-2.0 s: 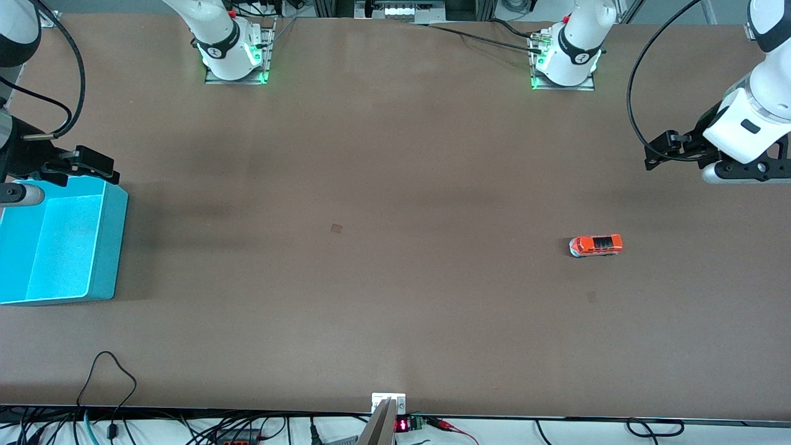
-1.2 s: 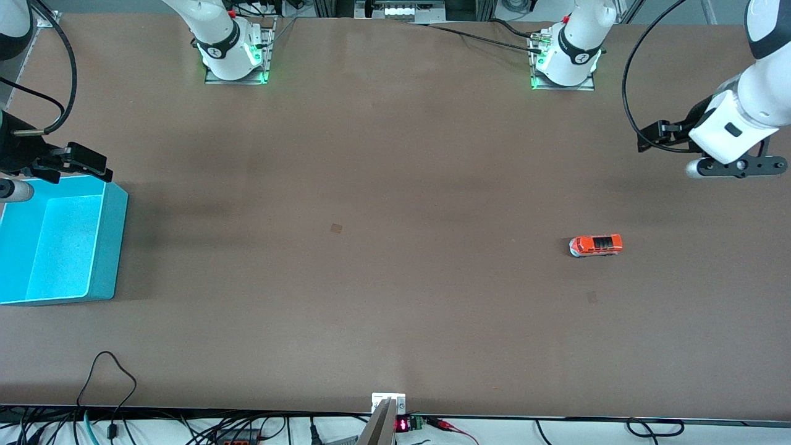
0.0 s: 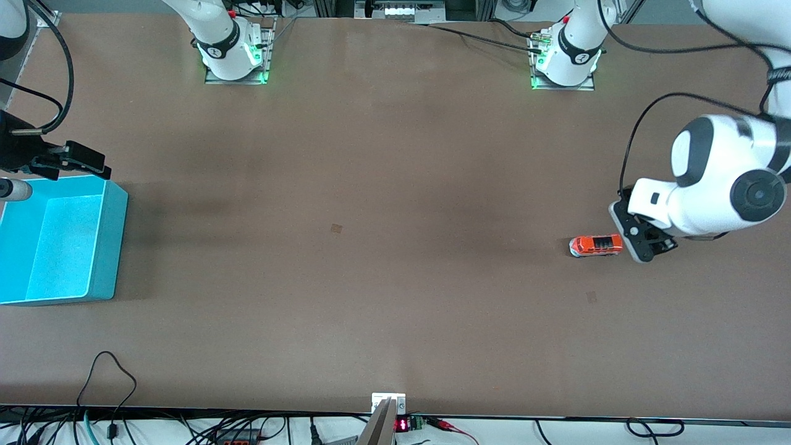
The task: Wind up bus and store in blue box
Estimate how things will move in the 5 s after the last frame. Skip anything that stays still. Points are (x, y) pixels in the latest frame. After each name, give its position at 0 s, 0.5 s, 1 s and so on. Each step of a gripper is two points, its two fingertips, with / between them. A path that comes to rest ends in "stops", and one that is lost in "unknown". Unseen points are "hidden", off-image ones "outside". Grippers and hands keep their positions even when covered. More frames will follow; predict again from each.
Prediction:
orange toy bus: (596, 246) (596, 246) (596, 246) (595, 247) (603, 247) (634, 248) (643, 248) (625, 248) (575, 249) (493, 251) (403, 253)
robot's left gripper: (620, 205)/(638, 239) (608, 227)/(621, 260) (598, 231)/(605, 254) (596, 236)/(600, 251) (599, 236)/(602, 251) (639, 237)/(642, 253) (646, 238)/(650, 253) (647, 235)/(654, 265) (651, 227)/(660, 260) (653, 211)/(670, 244) (660, 199)/(695, 227)

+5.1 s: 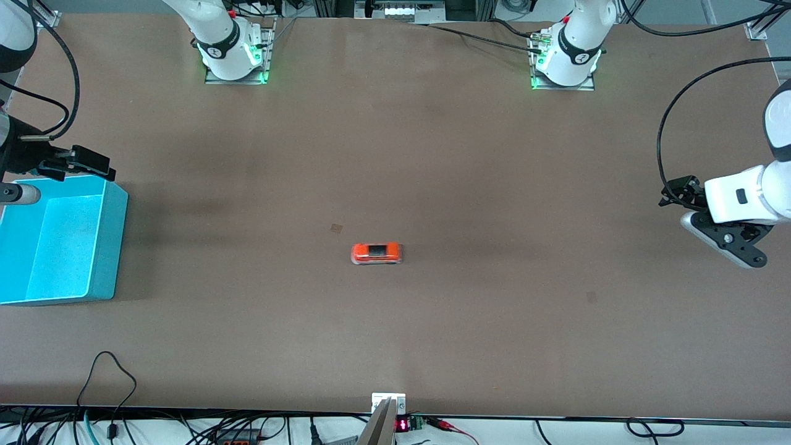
orange toy bus: (377, 253) (316, 255) (271, 256) (266, 256) (266, 256) (266, 256) (266, 256) (266, 256) (266, 256) (266, 258) (261, 261)
robot's left gripper: (664, 201)/(701, 228) (669, 180)/(717, 187) (673, 161)/(720, 163) (677, 160)/(724, 162) (667, 159)/(716, 163) (658, 158)/(707, 163) stops
robot's right gripper: (65, 176)/(111, 176) (67, 178)/(113, 178) (68, 180)/(113, 180) (90, 188)/(134, 187) (156, 217)/(190, 192) (211, 240)/(231, 206) (245, 255)/(258, 222) (257, 264)/(265, 231) (261, 270)/(269, 238) (266, 271)/(272, 245) (266, 270)/(271, 252)

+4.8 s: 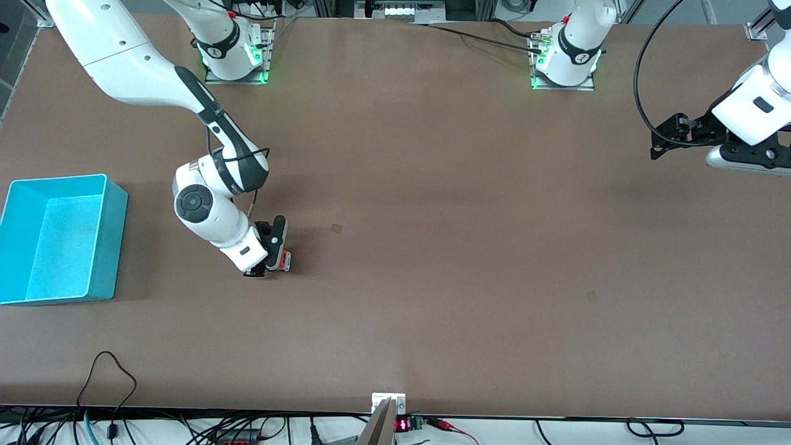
orange toy bus: (266, 260) (256, 263) (153, 263) (52, 215) (66, 210) (66, 208) (73, 210) stops
robot's right gripper: (267, 269)/(272, 251) (253, 274)/(261, 256) (141, 265)/(162, 253) (45, 224)/(68, 220) (62, 215)/(82, 214) (61, 213)/(80, 214) (66, 216)/(85, 217) (47, 222)/(80, 223) (10, 213)/(49, 209) (30, 168)/(79, 166) (17, 135)/(70, 134)

